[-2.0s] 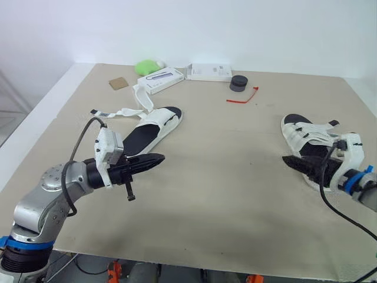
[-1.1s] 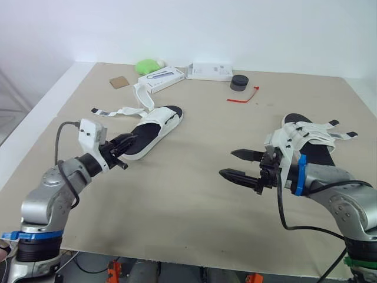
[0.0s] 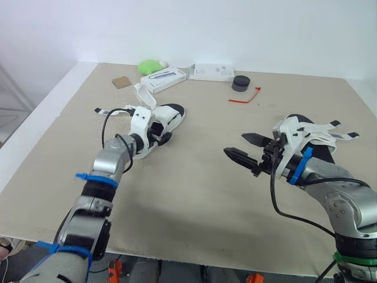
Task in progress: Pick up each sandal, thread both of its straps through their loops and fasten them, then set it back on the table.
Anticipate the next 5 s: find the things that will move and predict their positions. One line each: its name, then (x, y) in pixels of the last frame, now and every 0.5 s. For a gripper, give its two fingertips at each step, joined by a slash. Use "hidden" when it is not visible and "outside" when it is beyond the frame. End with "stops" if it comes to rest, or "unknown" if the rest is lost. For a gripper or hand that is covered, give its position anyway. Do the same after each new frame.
white sandal with black insole: (153, 130) (154, 127) (156, 124) (169, 146) (181, 168) (189, 181) (192, 182) (190, 180) (190, 179) (193, 178) (194, 180)
left gripper: (165, 124)/(157, 121) (169, 118)/(161, 115) (173, 112)/(166, 108) (179, 144)/(174, 138) (185, 176)/(183, 167) (190, 195)/(189, 184) (193, 196)/(191, 185) (192, 194)/(191, 183) (193, 192)/(192, 182) (198, 192)/(196, 182) (199, 193)/(197, 183)
right gripper: (223, 149)/(241, 135) (223, 148)/(241, 134) (223, 147)/(241, 133) (227, 161)/(239, 151) (232, 174)/(237, 169) (231, 183)/(232, 181) (220, 186)/(221, 183) (216, 182)/(218, 185) (216, 179)/(218, 184) (220, 178)/(222, 183) (221, 180)/(223, 185)

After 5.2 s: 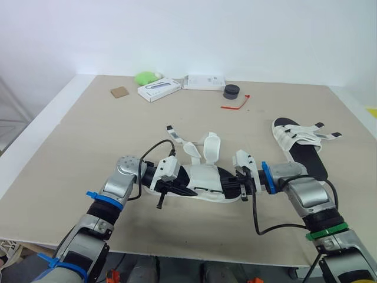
white sandal with black insole: (193, 181) (191, 181) (186, 180) (184, 180) (182, 180) (180, 180) (180, 180) (180, 180) (179, 180) stops
left gripper: (198, 195)/(197, 184) (197, 195)/(196, 185) (186, 195)/(181, 177) (184, 172)/(179, 164) (183, 150)/(177, 150) (182, 128)/(174, 137) (190, 145)/(185, 150) (198, 162)/(195, 162) (201, 181)/(199, 176) (181, 206)/(181, 194) (171, 226)/(169, 209)
right gripper: (220, 181)/(222, 186) (218, 181)/(220, 186) (213, 180)/(215, 185) (211, 180)/(213, 185) (210, 180)/(211, 185) (208, 180)/(210, 185) stops

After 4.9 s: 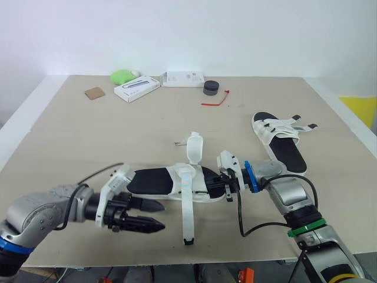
left gripper: (166, 227)/(166, 208) (189, 219)/(182, 212) (195, 209)/(191, 208) (195, 186)/(192, 186) (187, 153)/(185, 154) (186, 153)/(184, 154) (187, 163)/(185, 163) (189, 173)/(187, 173) (189, 191)/(186, 191) (179, 202)/(177, 198) (171, 209)/(170, 194)

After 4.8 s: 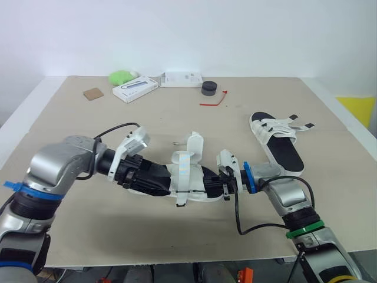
left gripper: (171, 193)/(170, 186) (171, 232)/(170, 208) (180, 219)/(176, 195) (189, 218)/(183, 196) (188, 204)/(186, 201) (184, 211)/(182, 209) (179, 219)/(177, 216) (179, 224)/(177, 221) (192, 207)/(190, 206) (197, 155)/(194, 158) (195, 144)/(189, 157)

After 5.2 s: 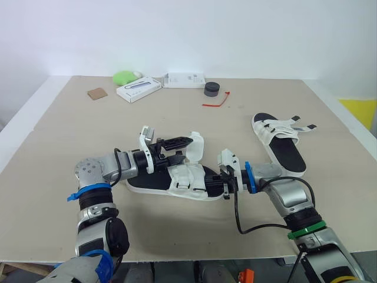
left gripper: (194, 140)/(186, 157) (193, 131)/(184, 148) (196, 124)/(185, 141) (203, 121)/(193, 138) (202, 124)/(196, 131) (205, 121)/(201, 123) (212, 156)/(210, 154) (213, 183)/(210, 186) (208, 196)/(205, 197) (204, 208)/(200, 207) (204, 213)/(200, 212)

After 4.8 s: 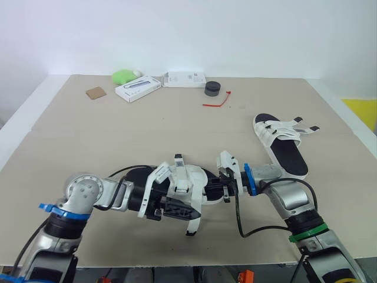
left gripper: (201, 215)/(197, 214) (207, 210)/(204, 208) (211, 205)/(208, 204) (208, 190)/(205, 190) (201, 164)/(198, 164) (201, 159)/(198, 160) (206, 164)/(202, 164) (205, 170)/(201, 170) (201, 174)/(198, 174) (203, 182)/(200, 181) (206, 178)/(204, 177)

